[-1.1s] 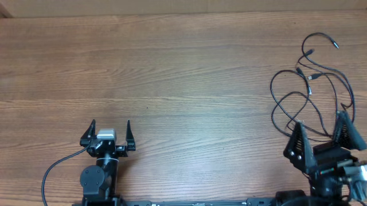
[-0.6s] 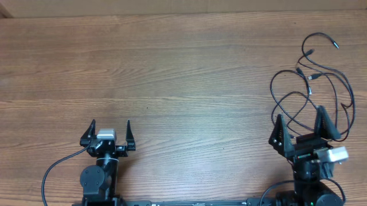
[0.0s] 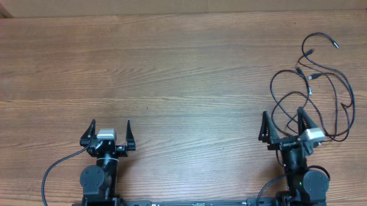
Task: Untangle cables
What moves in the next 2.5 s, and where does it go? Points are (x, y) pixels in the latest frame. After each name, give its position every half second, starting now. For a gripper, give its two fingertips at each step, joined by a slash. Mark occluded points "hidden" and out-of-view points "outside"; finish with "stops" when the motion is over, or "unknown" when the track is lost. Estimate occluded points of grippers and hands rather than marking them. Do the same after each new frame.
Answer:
robot's right gripper: (265, 113)/(297, 108) (261, 117)/(290, 114) stops

